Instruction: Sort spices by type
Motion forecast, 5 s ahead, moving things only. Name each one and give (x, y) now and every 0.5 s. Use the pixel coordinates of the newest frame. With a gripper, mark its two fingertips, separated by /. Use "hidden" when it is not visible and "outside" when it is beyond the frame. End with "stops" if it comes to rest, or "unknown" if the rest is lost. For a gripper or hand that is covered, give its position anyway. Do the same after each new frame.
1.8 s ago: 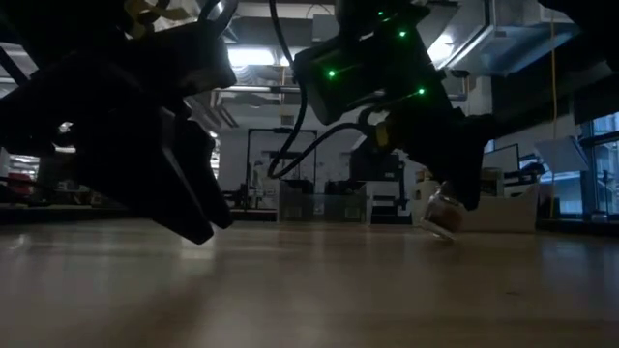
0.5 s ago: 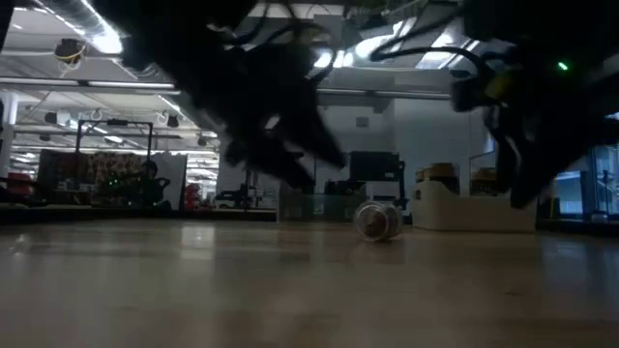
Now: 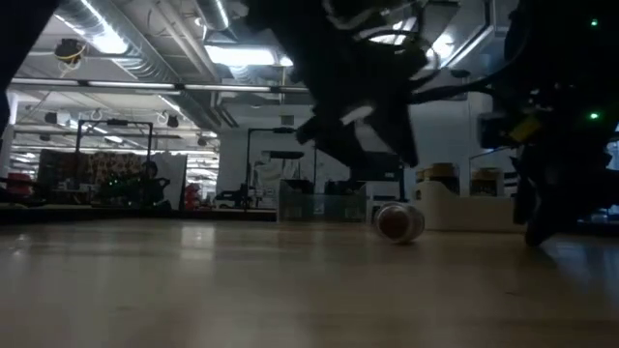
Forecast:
small corked glass jar of orange spice: (399, 222) (400, 222) (387, 221) (379, 160) (308, 131) (326, 139) (335, 153) (345, 175) (364, 199) (361, 215) (358, 215)
robot's left gripper: (373, 174)/(411, 164) (381, 214)/(424, 209) (382, 227)/(413, 226) (384, 169)/(403, 169) (320, 135)/(335, 136) (343, 148)/(349, 136) (359, 145)/(360, 138) (365, 176)/(367, 173) (389, 197)/(395, 198) (381, 215)/(389, 221) (342, 191)/(340, 190)
robot's right gripper: (530, 245)/(520, 225) (538, 246)/(525, 224) (534, 243)/(523, 222) (525, 242)/(515, 222) (476, 223)/(470, 212) (405, 153)/(402, 159) (377, 107)/(366, 130) (398, 201)/(387, 204) (394, 203)/(390, 204) (390, 200)/(388, 200) (387, 150)/(385, 153)

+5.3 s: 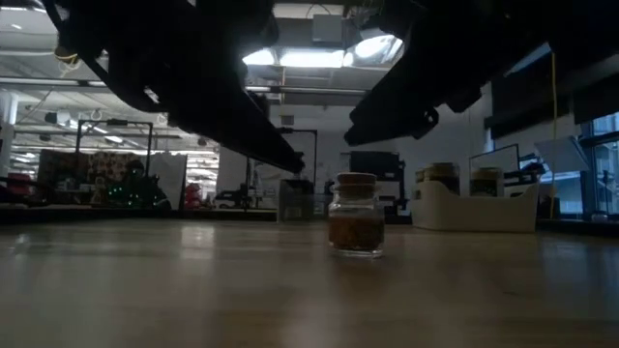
small corked glass jar of orange spice: (356, 215) (356, 215) (356, 215) (352, 215) (329, 189) (234, 68) hidden hidden hidden hidden hidden
robot's left gripper: (302, 168)/(294, 162) (294, 152)/(287, 140) (358, 161)/(369, 144) (368, 204)/(380, 199) (359, 203)/(364, 200) (266, 78)/(260, 59) outside outside outside outside outside
robot's right gripper: (351, 112)/(347, 132) (346, 145)/(342, 161) (442, 177)/(424, 178) (469, 232)/(454, 223) (465, 229)/(450, 221) (458, 225)/(446, 216) (431, 205)/(427, 200) (414, 191)/(418, 188) stops

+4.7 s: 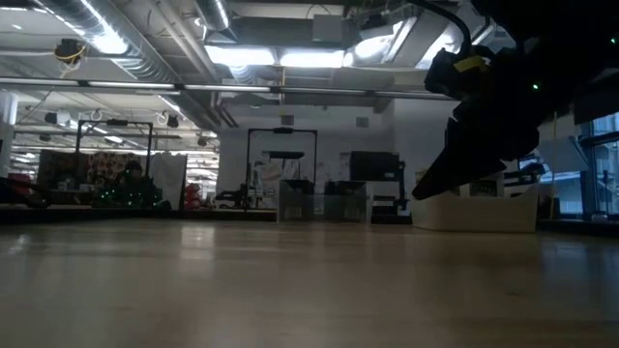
robot's left gripper: outside outside (112, 55)/(81, 5) (257, 79)/(257, 62) (281, 105)/(287, 94) (282, 105)/(288, 96) (283, 104)/(289, 95) (282, 105)/(288, 97) (280, 110)/(285, 103) (279, 139)/(284, 137) (285, 129)/(290, 125)
robot's right gripper: (414, 191)/(419, 188) (416, 193)/(420, 190) (429, 201)/(425, 200) (434, 205)/(420, 195) (497, 164)/(480, 161) outside/(595, 176) outside outside outside outside outside

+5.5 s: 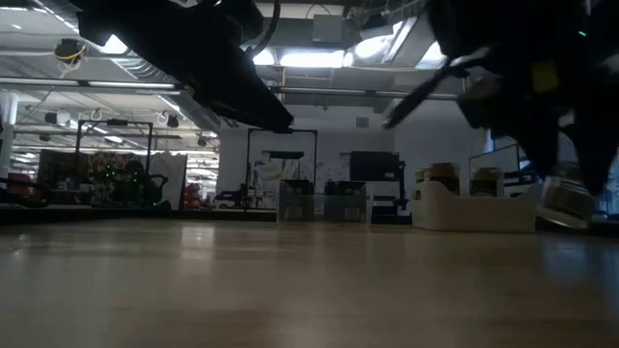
small glass spice jar with barcode label: (569, 195) (505, 210) (494, 217) (493, 217) (493, 217) (493, 217) (493, 217) (493, 217) (459, 189) (425, 161) (369, 123)
robot's left gripper: (286, 129)/(291, 124) (283, 129)/(288, 123) (284, 128)/(288, 123) (285, 127)/(290, 120) (314, 94)/(320, 76) (401, 114)/(426, 94) (460, 156)/(499, 143) (482, 204)/(526, 198) (489, 207)/(517, 205) (486, 197)/(506, 195) (382, 113)/(393, 109)
robot's right gripper: (600, 192)/(561, 185) (523, 204)/(494, 198) (515, 217)/(481, 209) (520, 140)/(481, 137) (602, 170)/(562, 160) outside/(603, 238) outside/(593, 231) (611, 246)/(587, 227) (607, 254)/(584, 235) (613, 257)/(588, 237) (607, 254)/(584, 236)

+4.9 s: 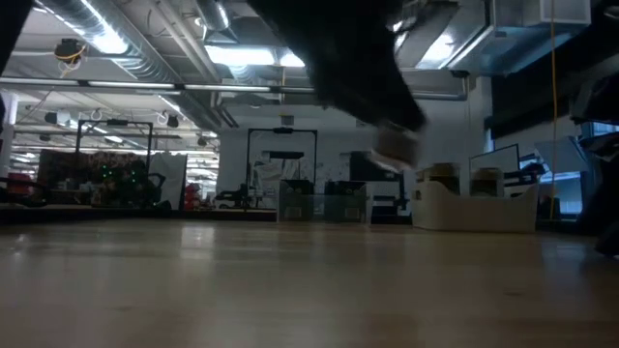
small glass spice jar with barcode label: (398, 138) (235, 69) (50, 41) hidden hidden hidden hidden hidden hidden hidden hidden
robot's left gripper: (409, 132)/(422, 128) (274, 63)/(277, 52) (49, 42)/(41, 29) outside outside outside outside outside (97, 55)/(82, 35) (235, 105)/(225, 95) (260, 149)/(257, 147)
robot's right gripper: (610, 255)/(586, 237) (580, 235)/(564, 223) (560, 216)/(553, 215) (537, 201)/(537, 204) (528, 202)/(531, 204) (528, 202)/(531, 203) (528, 202)/(531, 203) (533, 207)/(534, 207) (529, 217)/(522, 215) (485, 240)/(472, 235) (423, 167)/(418, 169)

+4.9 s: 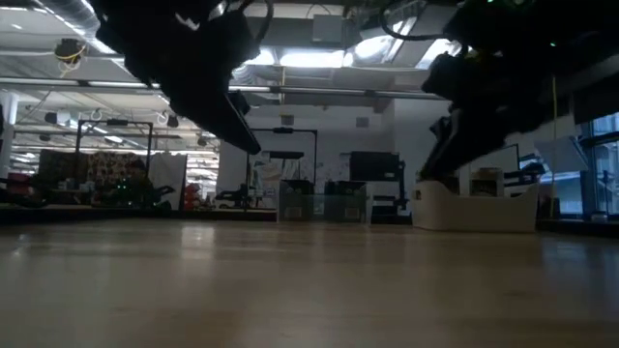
robot's left gripper: (257, 150)/(253, 147) (255, 120)/(255, 118) (242, 120)/(241, 120) (244, 113)/(244, 113) (246, 100)/(246, 100) (220, 104)/(220, 104) (177, 109)/(177, 109) (168, 107)/(168, 107) (166, 91)/(166, 91) stops
robot's right gripper: (431, 176)/(424, 178) (413, 169)/(409, 172) (433, 150)/(429, 154) (456, 125)/(455, 125) (474, 118)/(474, 119) (476, 133)/(476, 133) stops

